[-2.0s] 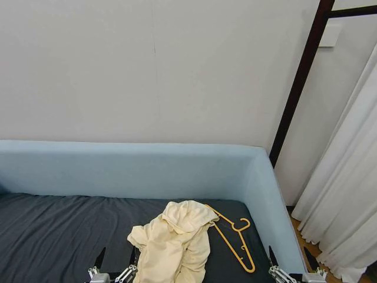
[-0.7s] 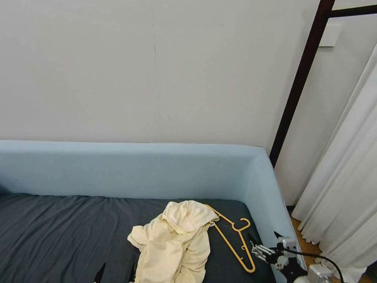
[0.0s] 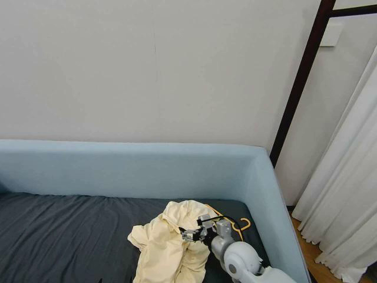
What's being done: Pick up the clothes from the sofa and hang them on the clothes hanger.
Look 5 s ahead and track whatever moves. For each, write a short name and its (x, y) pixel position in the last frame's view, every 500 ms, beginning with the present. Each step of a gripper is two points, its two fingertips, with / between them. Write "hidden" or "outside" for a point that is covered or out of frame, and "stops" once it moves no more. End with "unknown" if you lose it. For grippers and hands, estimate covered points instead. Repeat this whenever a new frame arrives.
pale yellow shirt: (174, 245) (174, 245) (174, 245) (174, 245) (174, 245) (170, 245) (152, 221) (113, 185) (119, 199) (145, 227) (165, 239)
robot's left gripper: (102, 281)/(130, 278) outside/(126, 281) outside outside outside outside/(122, 281) outside/(119, 275) outside/(116, 273) outside/(119, 276) outside/(125, 278) (108, 282)/(134, 276)
robot's right gripper: (200, 222)/(182, 227) (175, 227)/(157, 229) (174, 234)/(158, 234) (166, 233)/(160, 233) (165, 230)/(165, 230) (160, 209)/(160, 209) (132, 163)/(132, 163) (96, 97)/(96, 98) (134, 140)/(134, 140) (203, 226)/(203, 226) (245, 249)/(245, 249)

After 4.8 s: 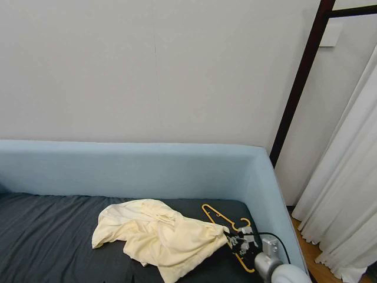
pale yellow shirt: (160, 236) (174, 243) (176, 245) (176, 245) (176, 245) (176, 245) (176, 245) (176, 245) (176, 245) (176, 244) (178, 241)
robot's left gripper: outside/(132, 277) outside/(134, 278) (104, 282)/(131, 277) outside/(131, 280) outside/(131, 282) outside/(134, 282) outside/(132, 282) outside/(132, 282) outside/(133, 281) (110, 251)/(133, 251) (110, 235)/(132, 237)
robot's right gripper: (230, 234)/(230, 234) (247, 255)/(246, 255) (262, 248)/(250, 251) (221, 226)/(203, 226) (196, 239)/(179, 239) (207, 244)/(190, 244) (204, 241)/(188, 241) (201, 242)/(194, 243) (200, 243)/(200, 243) (210, 238)/(210, 238) (219, 211)/(219, 211)

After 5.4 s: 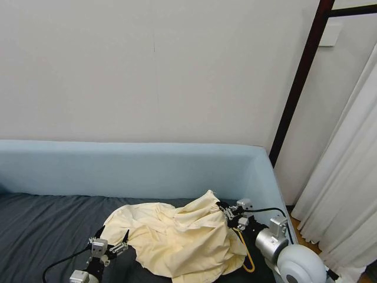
robot's left gripper: (105, 226)/(127, 230) (117, 207)/(134, 216) (141, 187)/(150, 202) (158, 190)/(166, 204) (158, 201)/(167, 215) (163, 211)/(168, 219) (161, 214)/(162, 215) (156, 185)/(157, 185) (131, 187)/(131, 187) (125, 184)/(125, 184) (127, 215)/(127, 215)
robot's right gripper: (218, 201)/(218, 201) (223, 199)/(223, 199) (222, 203)/(222, 203) (228, 205)/(228, 205) (232, 203)/(232, 203) (235, 202)/(235, 202) (235, 203)/(235, 203) (237, 199)/(237, 199) (232, 196)/(232, 196) (245, 190)/(245, 190) (250, 215)/(250, 215)

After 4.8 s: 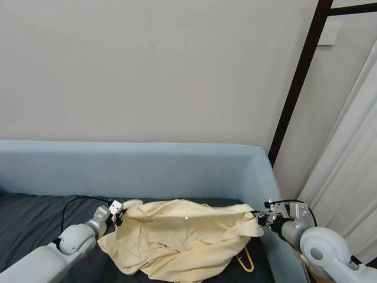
pale yellow shirt: (178, 238) (180, 247) (178, 228) (176, 196) (167, 232) (164, 258) (161, 260) stops
robot's left gripper: (125, 208)/(125, 208) (129, 210)/(129, 211) (123, 171)/(123, 171) (85, 123)/(85, 123) (98, 203)/(98, 203) (117, 231)/(117, 231) (125, 240)/(127, 240) (118, 242)/(130, 248) (104, 215)/(122, 220) (127, 214)/(142, 220) (130, 212)/(142, 224)
robot's right gripper: (253, 210)/(253, 210) (249, 215)/(249, 215) (253, 186)/(253, 186) (259, 150)/(259, 150) (236, 194)/(236, 194) (224, 230)/(223, 230) (229, 235)/(226, 236) (240, 228)/(227, 232) (238, 226)/(219, 231) (242, 229)/(223, 233) (243, 230)/(224, 234)

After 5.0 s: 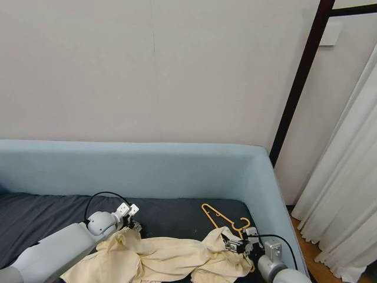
pale yellow shirt: (160, 261) (160, 261) (160, 261) (160, 261) (160, 260) (156, 257) (152, 254) stops
robot's left gripper: (130, 212)/(142, 224) (135, 220)/(144, 235) (133, 224)/(140, 237) (132, 233)/(134, 237) (132, 228)/(133, 228) (119, 216)/(119, 216) (114, 201)/(114, 201) (128, 207)/(128, 207) stops
robot's right gripper: (243, 230)/(224, 234) (244, 230)/(225, 234) (245, 232)/(226, 235) (246, 232)/(227, 235) (245, 232)/(225, 235) (242, 228)/(223, 232) (243, 227)/(224, 230) (247, 229)/(230, 232) (248, 234)/(233, 235) (243, 237)/(237, 238) (243, 234)/(242, 234)

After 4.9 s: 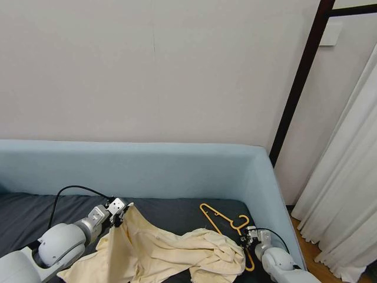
pale yellow shirt: (153, 255) (153, 255) (152, 254) (150, 252) (151, 253) (152, 253) (152, 253) (155, 253) (158, 252) (161, 250) (156, 244)
orange clothes hanger: (232, 235) (239, 218) (223, 209) (202, 238) (188, 244) (179, 247) (177, 244) (178, 240) (178, 233) (178, 226) (178, 223)
robot's left gripper: (128, 206)/(128, 206) (127, 203)/(127, 203) (123, 200)/(123, 200) (115, 196)/(115, 196) (123, 196)/(123, 196) (130, 200)/(130, 200) (128, 199)/(128, 199) (138, 205)/(138, 205) (150, 208)/(150, 208) (154, 205)/(154, 206) (140, 192)/(140, 192)
robot's right gripper: (242, 235)/(241, 235) (250, 219)/(249, 219) (239, 210)/(238, 210) (221, 241)/(220, 241) (205, 250)/(204, 251) (199, 243)/(199, 244) (201, 243)/(200, 244) (196, 239)/(196, 240) (191, 236)/(190, 237) (196, 225)/(195, 225) (197, 221)/(196, 221)

